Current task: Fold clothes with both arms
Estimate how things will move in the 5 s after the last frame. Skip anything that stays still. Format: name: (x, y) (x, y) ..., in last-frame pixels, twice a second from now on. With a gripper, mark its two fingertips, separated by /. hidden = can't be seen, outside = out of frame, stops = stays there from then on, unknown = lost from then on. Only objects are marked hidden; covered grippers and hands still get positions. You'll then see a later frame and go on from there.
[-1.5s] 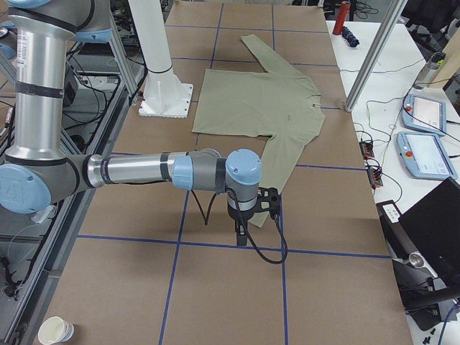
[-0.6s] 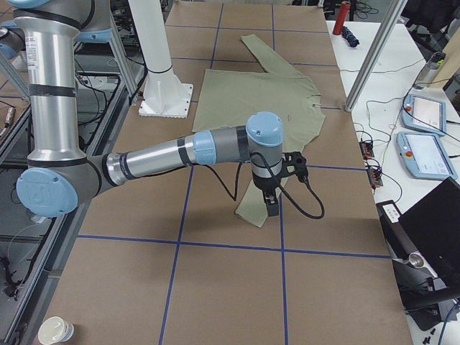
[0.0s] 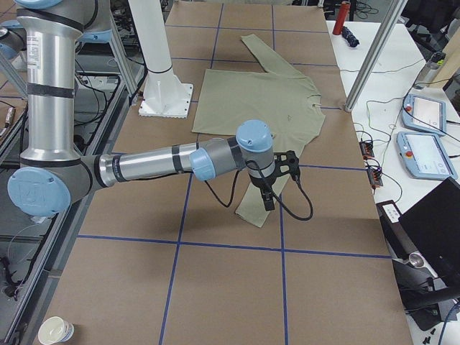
robot's right gripper: (266, 184)/(270, 207) (266, 198)/(267, 219) (262, 209)/(262, 226) (259, 211)/(259, 228) (259, 212)/(259, 228) (259, 214)/(259, 229) (259, 215)/(259, 228) (259, 218)/(259, 226) (262, 212)/(262, 213) (267, 177)/(267, 178) (283, 119)/(283, 119)

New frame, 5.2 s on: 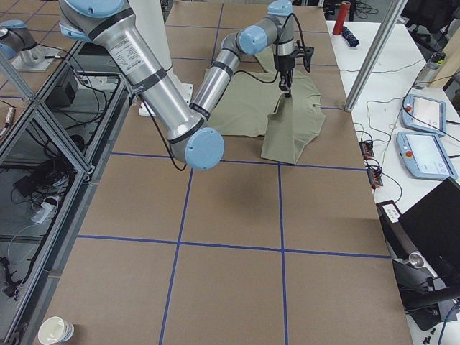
robot's left gripper: outside outside outside outside outside outside outside (275, 7)/(268, 14) (264, 21)/(256, 28) (253, 28)/(244, 35) (249, 28)/(240, 35)
robot's right gripper: (289, 96)/(289, 96) (302, 60)/(301, 61) (293, 55)/(293, 56) (281, 59)/(281, 59) (282, 59)/(281, 60) (294, 49)/(288, 58) (309, 52)/(307, 62) (315, 89)/(320, 102) (301, 122)/(309, 139) (290, 130)/(297, 148) (286, 132)/(293, 150)

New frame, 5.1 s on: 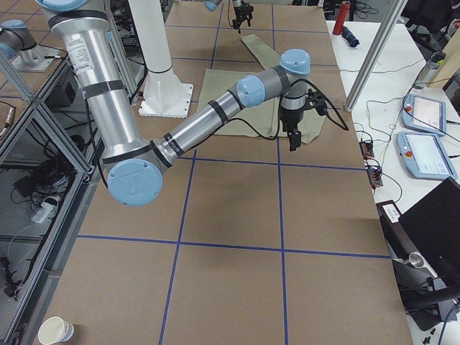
robot's left gripper: (249, 29)/(239, 35) (248, 30)/(238, 36) (246, 34)/(236, 40) (246, 37)/(237, 42) (245, 38)/(238, 43) (245, 39)/(239, 42) (241, 40)/(241, 40) (252, 35)/(252, 35) (282, 27)/(281, 27) (296, 36)/(296, 36) (291, 68)/(291, 69)
robot's right gripper: (286, 132)/(292, 150) (285, 133)/(292, 150) (285, 133)/(292, 151) (285, 134)/(292, 152) (285, 134)/(292, 151) (285, 133)/(292, 151) (285, 133)/(292, 151) (284, 135)/(291, 152) (281, 144)/(288, 163) (278, 154)/(285, 173) (277, 158)/(284, 177)

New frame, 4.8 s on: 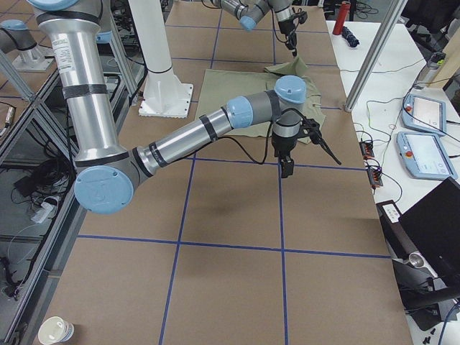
robot's left gripper: (295, 56)/(295, 57) (281, 87)/(281, 87) (266, 103)/(265, 104) (264, 102)/(258, 105) (282, 85)/(273, 92) (298, 51)/(289, 58) (300, 34)/(291, 40) stops
robot's right gripper: (277, 157)/(284, 177) (277, 158)/(284, 178) (277, 160)/(283, 180) (278, 158)/(285, 178) (281, 143)/(288, 162) (280, 113)/(284, 127) (275, 105)/(277, 114) (273, 107)/(274, 113) (272, 113)/(272, 117) stops

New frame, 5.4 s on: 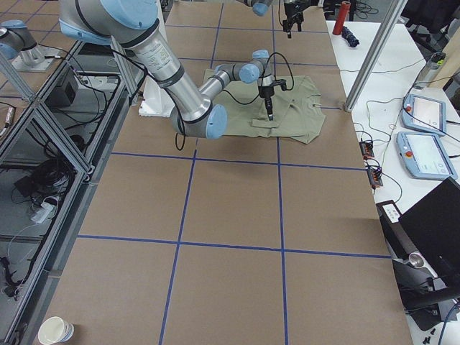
robot's left gripper: (299, 33)/(289, 40) (298, 33)/(289, 40) (298, 33)/(289, 40) (298, 33)/(289, 39) (298, 33)/(289, 39) (298, 33)/(289, 39) (295, 32)/(286, 38) (276, 33)/(268, 37) (247, 41)/(243, 44) (225, 57)/(225, 60) (212, 65)/(214, 68)
robot's right gripper: (271, 117)/(271, 120) (270, 119)/(271, 121) (271, 121)/(271, 121) (270, 124)/(270, 124) (269, 131)/(269, 131) (271, 131)/(272, 132) (267, 113)/(271, 121) (253, 100)/(253, 113) (231, 92)/(227, 106) (216, 101)/(210, 117) (214, 103)/(208, 119)

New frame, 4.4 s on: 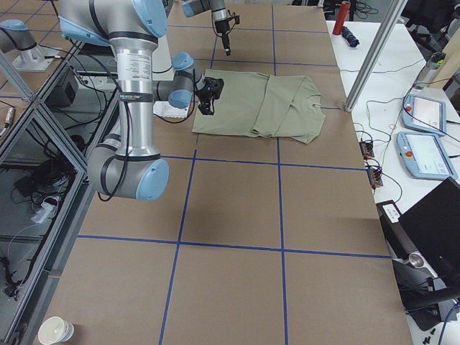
robot's left gripper: (228, 55)/(228, 57) (213, 64)/(215, 67) (211, 68)/(212, 71) (209, 70)/(210, 73) (209, 71)/(210, 74) (210, 73)/(210, 73) (210, 71)/(210, 71) stops
robot's right gripper: (218, 99)/(212, 115) (214, 103)/(208, 119) (214, 103)/(208, 119) (214, 103)/(208, 119) (214, 103)/(208, 119) (214, 103)/(208, 119) (206, 109)/(198, 122) (201, 117)/(194, 128) (200, 123)/(193, 133) stops

